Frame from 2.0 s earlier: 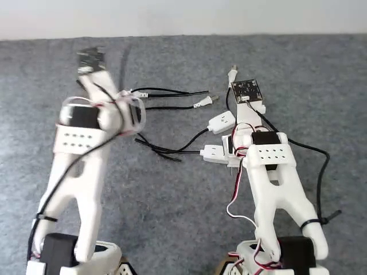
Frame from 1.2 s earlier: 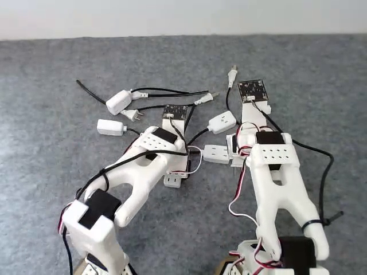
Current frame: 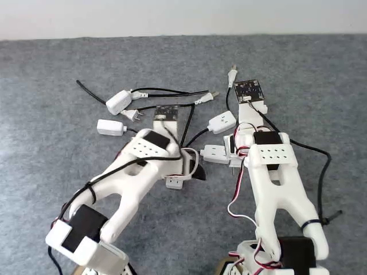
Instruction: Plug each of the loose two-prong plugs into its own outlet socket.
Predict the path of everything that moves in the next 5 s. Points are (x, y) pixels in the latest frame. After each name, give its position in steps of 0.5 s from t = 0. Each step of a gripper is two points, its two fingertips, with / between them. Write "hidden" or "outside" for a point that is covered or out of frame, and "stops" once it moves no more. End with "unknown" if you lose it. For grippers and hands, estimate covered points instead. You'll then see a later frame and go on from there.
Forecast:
white outlet socket with black cord: (176, 175) (173, 174) (178, 175) (186, 164) (189, 160) stops
white two-prong plug with black cord: (236, 163) (236, 163) (236, 163) (236, 163) (236, 163) (236, 163) (236, 163) (228, 162) (225, 161) (198, 155) (176, 157)
white two-prong plug with black cord: (206, 99) (206, 99) (206, 99) (207, 90) (208, 87) stops
left gripper: (165, 172)/(205, 179) (164, 172)/(182, 175) (170, 171)/(188, 176) (178, 164)/(196, 168) (180, 162)/(201, 165) (177, 168)/(210, 168) (171, 162)/(198, 163) (167, 157)/(179, 160) (142, 154)/(152, 156) (127, 151)/(137, 153) (127, 151)/(137, 153)
right gripper: (232, 154)/(241, 154) (232, 154)/(241, 154) (232, 154)/(241, 154) (232, 154)/(241, 154) (232, 154)/(241, 154) (232, 154)/(241, 154) (232, 154)/(241, 154) (224, 153)/(233, 152) (221, 150)/(231, 148) (193, 145)/(202, 142) (169, 146)/(178, 143)

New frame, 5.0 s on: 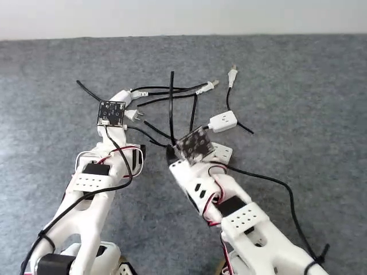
white two-prong plug with black cord: (176, 157) (197, 151) (219, 176) (235, 193) stops
right gripper: (169, 146)/(178, 143) (191, 137)/(201, 136) (215, 166)/(224, 164) (230, 181)/(240, 181) (233, 182)/(243, 182) (233, 182)/(243, 182) (231, 180)/(243, 179) (229, 178)/(244, 177) (231, 187)/(246, 185) (232, 193)/(247, 190) (231, 190)/(247, 187)

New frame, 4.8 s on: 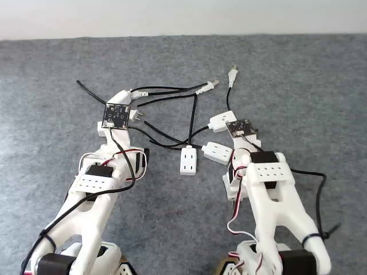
right gripper: (231, 191)/(246, 188) (231, 188)/(248, 185) (229, 181)/(248, 179) (228, 183)/(247, 182) (229, 184)/(247, 181) (230, 184)/(248, 181) (232, 189)/(249, 186) (233, 195)/(251, 191) (235, 201)/(252, 197) (234, 198)/(250, 194) (232, 194)/(248, 190)

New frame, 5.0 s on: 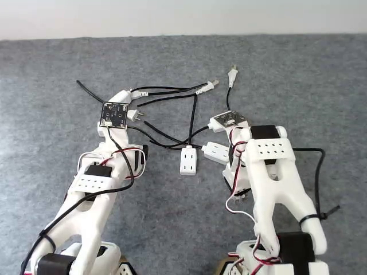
white two-prong plug with black cord: (238, 190) (241, 193) (241, 193) (241, 193) (241, 193) (241, 193) (241, 193) (241, 193) (234, 193) (221, 193) (208, 194)
right gripper: (232, 194)/(248, 190) (238, 194)/(252, 190) (239, 185)/(251, 183) (238, 182)/(251, 180) (234, 181)/(248, 178) (232, 181)/(246, 178) (233, 181)/(246, 178) (234, 180)/(246, 178) (227, 180)/(237, 178) (213, 181)/(223, 178) (200, 182)/(210, 178)

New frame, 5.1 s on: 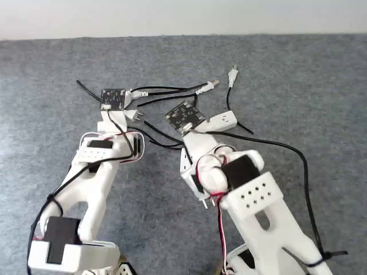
white outlet socket with black cord: (188, 160) (188, 160) (192, 162) (194, 163) stops
white two-prong plug with black cord: (205, 194) (185, 198) (183, 186) (178, 178) (178, 181) (178, 181) (184, 176) (191, 170) (197, 163) (195, 159) (196, 155)
left gripper: (124, 148)/(134, 150) (139, 148)/(149, 150) (144, 150)/(154, 152) (150, 151)/(160, 154) (152, 148)/(161, 151) (151, 146)/(161, 149) (145, 143)/(155, 146) (137, 140)/(147, 142) (131, 138)/(141, 139) stops
right gripper: (197, 182)/(207, 178) (177, 188)/(185, 182) (177, 180)/(186, 174) (172, 170)/(181, 164) (173, 173)/(181, 168) (174, 173)/(182, 168) (179, 168)/(188, 162) (186, 161)/(196, 156) (192, 154)/(201, 150) (189, 147)/(198, 144) (190, 143)/(200, 140)

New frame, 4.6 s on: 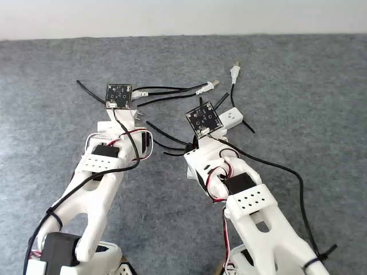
white outlet socket with black cord: (196, 164) (196, 164) (196, 164) (196, 164) (196, 164) (196, 164) (196, 164) (196, 164) (196, 165) (199, 166) (202, 168)
white two-prong plug with black cord: (194, 158) (196, 155) (198, 152) (199, 152) (198, 154) (198, 158) (197, 161) (197, 162) (198, 163) (201, 162) (204, 162)
white outlet socket with black cord: (229, 119) (229, 119) (229, 119) (229, 119) (229, 119) (229, 119) (229, 119) (229, 119) (230, 120) (235, 124) (239, 129)
right gripper: (188, 146)/(198, 143) (190, 142)/(200, 139) (193, 138)/(203, 135) (194, 138)/(203, 135) (193, 141)/(203, 138) (192, 147)/(202, 144) (193, 152)/(202, 149) (194, 157)/(203, 152) (195, 160)/(205, 155) (198, 160)/(207, 155) (200, 159)/(210, 154)

